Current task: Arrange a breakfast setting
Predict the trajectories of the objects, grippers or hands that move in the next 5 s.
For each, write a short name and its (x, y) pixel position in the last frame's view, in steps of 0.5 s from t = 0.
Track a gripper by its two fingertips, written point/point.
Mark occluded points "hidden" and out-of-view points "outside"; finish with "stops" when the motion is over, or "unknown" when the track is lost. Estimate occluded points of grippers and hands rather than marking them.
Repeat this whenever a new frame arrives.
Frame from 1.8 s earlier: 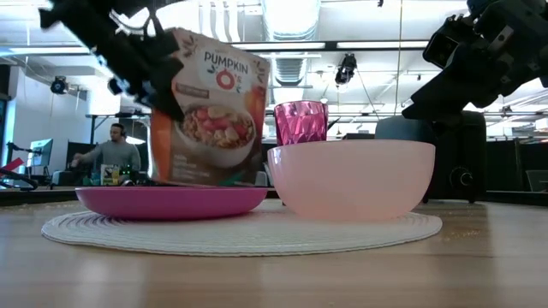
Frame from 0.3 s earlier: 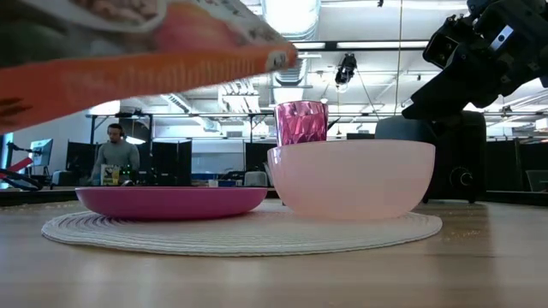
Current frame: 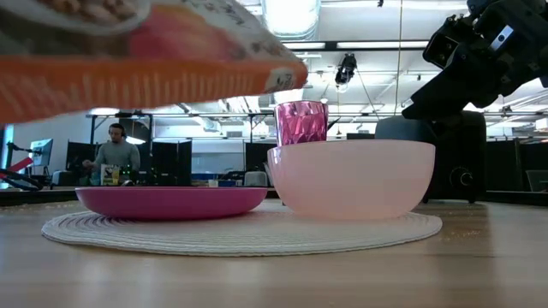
orange and white granola bag: (124, 33) (176, 2) (261, 4) (280, 11) (289, 26) (291, 36) (291, 35) (291, 33) (299, 33) (272, 30) (218, 27)

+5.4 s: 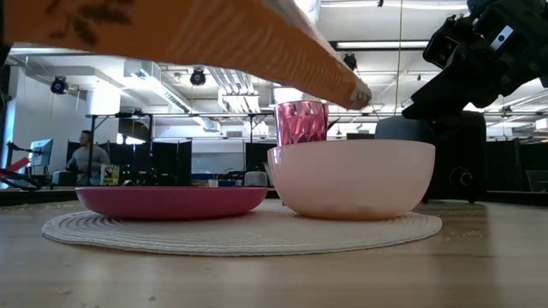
orange and white granola bag: (176, 24) (186, 15) (130, 31) (118, 59) (137, 87) (131, 110) (113, 126) (108, 127) (103, 128) (104, 127) (108, 126)
robot's left gripper: outside outside outside (66, 7)/(66, 7) (113, 71)/(113, 71) (120, 108)/(120, 108) (105, 137)/(105, 137) (98, 141)/(98, 141) (95, 140)/(95, 140) (91, 136)/(94, 137) (91, 134)/(98, 137)

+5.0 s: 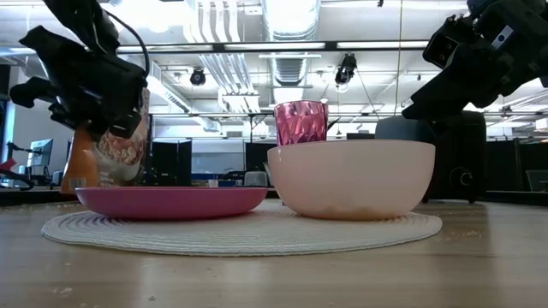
robot's left gripper: (91, 134)/(98, 137) (89, 143)/(96, 146) (82, 146)/(92, 151) (74, 135)/(94, 143) (67, 143)/(88, 150) (127, 138)/(141, 140) (174, 129)/(186, 129) (183, 103)/(194, 97) (183, 110)/(190, 104) (190, 98)/(196, 94) (197, 95)/(203, 91)

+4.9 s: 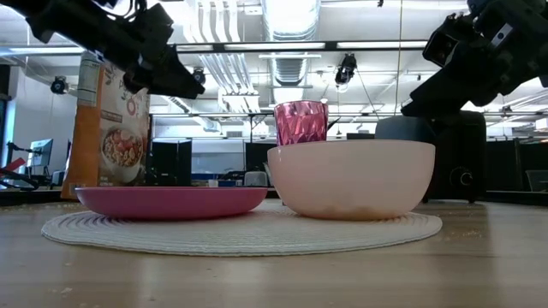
robot's left gripper: (196, 95)/(202, 91) (199, 101)/(205, 97) (199, 105)/(206, 102) (198, 106)/(205, 103) (197, 110)/(202, 107) (193, 116)/(198, 113) (192, 117)/(196, 114) stops
robot's right gripper: (411, 101)/(404, 112) (415, 112)/(410, 124) (386, 70)/(382, 81) (370, 72)/(373, 80) (398, 84)/(407, 86) (406, 102)/(415, 103) (412, 104)/(421, 104) (413, 109)/(423, 109) (412, 109)/(421, 109) (409, 119)/(413, 119) (415, 105)/(417, 105)

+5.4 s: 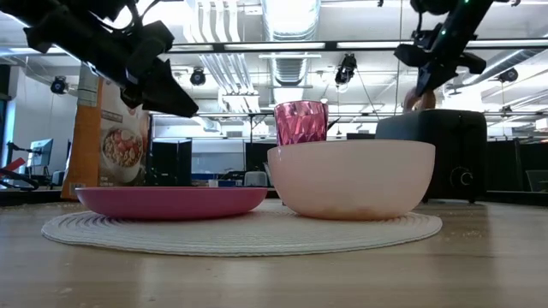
brown bagel: (420, 104) (403, 73) (353, 38) (316, 31) (279, 25) (270, 19) (261, 13) (256, 12) (255, 14) (253, 16) (223, 92)
robot's left gripper: (191, 114)/(196, 109) (199, 102)/(203, 97) (220, 72)/(224, 67) (231, 48)/(234, 44) (239, 18)/(240, 13) (243, 11)/(243, 4) (243, 3)/outside (243, 4)/(242, 1) (242, 2)/(242, 1) (243, 15)/(243, 15) (215, 81)/(215, 81)
robot's right gripper: (418, 92)/(420, 92) (403, 59)/(405, 60) (359, 27)/(359, 29) (321, 12)/(320, 13) (294, 15)/(293, 15) outside outside outside outside (301, 12)/(300, 16) (334, 35)/(334, 41)

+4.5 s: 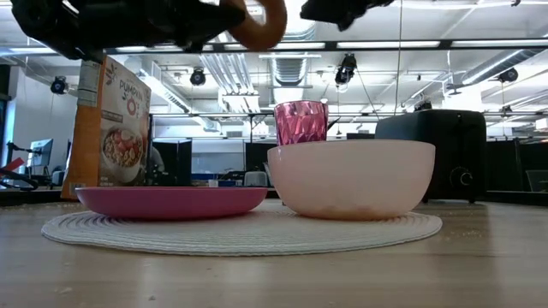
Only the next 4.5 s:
brown bagel: (253, 16) (223, 92) (191, 114) (181, 154) (178, 171) (174, 188) (171, 198) stops
robot's left gripper: (243, 15)/(243, 15) (215, 81)/(215, 81) (183, 96)/(183, 94) (180, 127)/(182, 119) (179, 119)/(181, 101) (186, 106)/(187, 95) (194, 106)/(195, 95) (195, 103)/(196, 91) (172, 103)/(170, 92) (158, 102)/(152, 90)
robot's right gripper: (301, 12)/(300, 16) (334, 35)/(334, 41) (346, 64)/(347, 69) (355, 70)/(356, 74) (361, 74)/(362, 78) (411, 98)/(414, 102) (434, 104)/(438, 108) (442, 97)/(453, 105) (475, 81)/(489, 91) outside

